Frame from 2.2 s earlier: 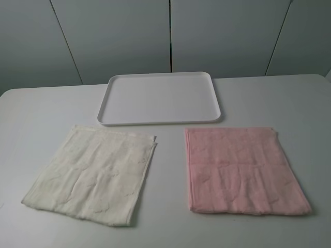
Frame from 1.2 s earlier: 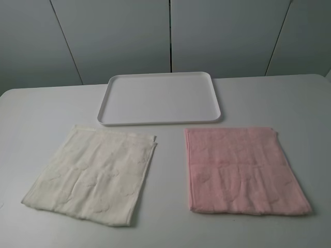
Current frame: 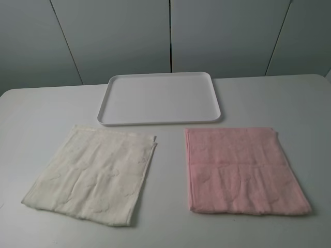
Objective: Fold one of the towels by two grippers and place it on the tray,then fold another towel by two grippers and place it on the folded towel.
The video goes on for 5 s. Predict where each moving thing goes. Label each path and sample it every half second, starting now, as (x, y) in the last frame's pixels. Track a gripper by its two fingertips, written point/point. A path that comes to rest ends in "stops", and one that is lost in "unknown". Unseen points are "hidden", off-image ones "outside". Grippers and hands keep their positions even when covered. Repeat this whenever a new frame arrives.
left gripper: outside outside (27, 111)/(1, 117) (26, 126)/(1, 141) (23, 152)/(1, 183) (32, 165)/(11, 196) (41, 175)/(22, 204) (42, 175)/(22, 204) stops
right gripper: outside outside (203, 78)/(220, 67) (183, 119)/(197, 102) (150, 189)/(159, 159) (140, 205)/(149, 172) (135, 211)/(143, 177) (130, 230)/(137, 195) (125, 247)/(131, 211) (127, 247)/(130, 213) (130, 247)/(130, 213)

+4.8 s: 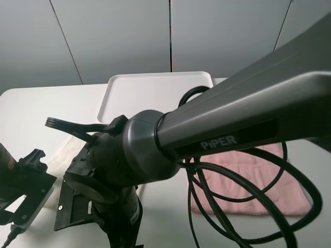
cream towel: (93, 175) (93, 175) (93, 175) (93, 174) (94, 174) (94, 174) (95, 174) (96, 173) (100, 166) (104, 163) (104, 159)
left gripper: (43, 176)/(24, 203) (43, 176)/(24, 203) (43, 176)/(24, 203) (42, 180)/(27, 201) (40, 184)/(29, 200) (38, 190)/(33, 197) (36, 189)/(34, 193) (31, 185)/(29, 188) (35, 179)/(34, 182) (47, 154)/(45, 158) (51, 145)/(49, 149)
right gripper: (129, 247)/(130, 213) (130, 246)/(130, 213) (128, 238)/(129, 217) (127, 232)/(127, 218) (125, 227)/(126, 218) (124, 223)/(125, 219) (124, 218)/(125, 214) (126, 206)/(127, 201) (134, 178)/(136, 175) (145, 159)/(146, 156) (147, 154)/(148, 150)

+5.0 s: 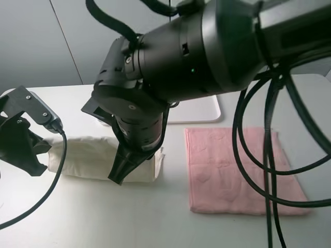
left gripper: (51, 145)/(49, 149) (60, 142)/(58, 146) (65, 138)/(57, 148) (66, 139)/(45, 148) (69, 150)/(39, 146) (66, 156)/(35, 152) (63, 162)/(33, 157) stops
right gripper: (147, 154)/(148, 150) (147, 151)/(148, 147) (141, 154)/(146, 141) (142, 159)/(161, 133) (154, 159)/(188, 136) (151, 162)/(186, 138) (149, 165)/(183, 141) (148, 165)/(182, 141) (144, 158)/(180, 139) (137, 165)/(173, 149) (137, 170)/(166, 158)

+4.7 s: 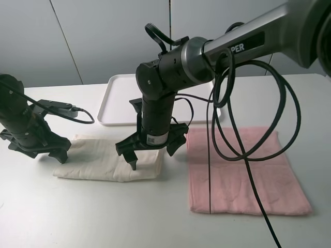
cream towel: (109, 159) (109, 159) (108, 159) (104, 158) (98, 156) (88, 158) (83, 158) (83, 156) stops
right gripper: (134, 170)/(170, 156) (138, 170)/(163, 160) (142, 168)/(153, 163) (139, 160)/(144, 156) (127, 151)/(133, 147) (103, 154)/(109, 150) (88, 154)/(95, 150) (84, 147)/(90, 145) (81, 152)/(87, 149) (78, 151)/(84, 148) (74, 149)/(81, 147)

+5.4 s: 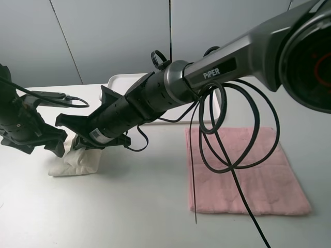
cream towel: (78, 156) (75, 155) (71, 156) (70, 155) (69, 155) (68, 154) (69, 154) (68, 152) (82, 128) (123, 100) (151, 90)
left gripper: (62, 157)/(30, 154) (63, 143)/(32, 140) (63, 128)/(34, 126) (64, 124)/(34, 121) (64, 120)/(34, 117) (65, 116)/(35, 114) (65, 116)/(35, 114) (65, 116)/(36, 114) (67, 116)/(38, 115) stops
right gripper: (74, 149)/(80, 147) (73, 151)/(80, 148) (63, 144)/(78, 148) (66, 147)/(85, 151) (69, 149)/(92, 153) (73, 152)/(97, 156) (80, 155)/(95, 156) (81, 155)/(89, 154) (92, 126)/(100, 125) (131, 100)/(140, 100) (159, 89)/(167, 89)

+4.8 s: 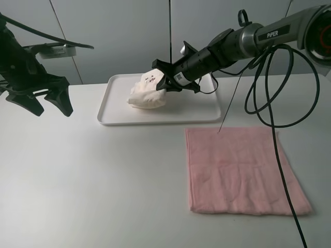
cream towel: (149, 90) (154, 90) (158, 94) stops
left gripper: (69, 116)/(39, 116) (69, 116)/(40, 116) (70, 116)/(41, 116) (78, 117)/(50, 115) (104, 125)/(80, 118) (134, 144)/(117, 135) (153, 163)/(134, 160) (175, 177)/(154, 176) (191, 199)/(172, 190) (198, 219)/(185, 198) (202, 228)/(192, 201)
right gripper: (157, 90)/(165, 90) (159, 88)/(171, 90) (165, 81)/(190, 89) (212, 64)/(241, 67) (262, 73)/(288, 80) (284, 108)/(286, 143) (293, 165)/(306, 203) (298, 177)/(319, 223) (301, 180)/(326, 231) (297, 173)/(321, 223) (293, 174)/(314, 224)

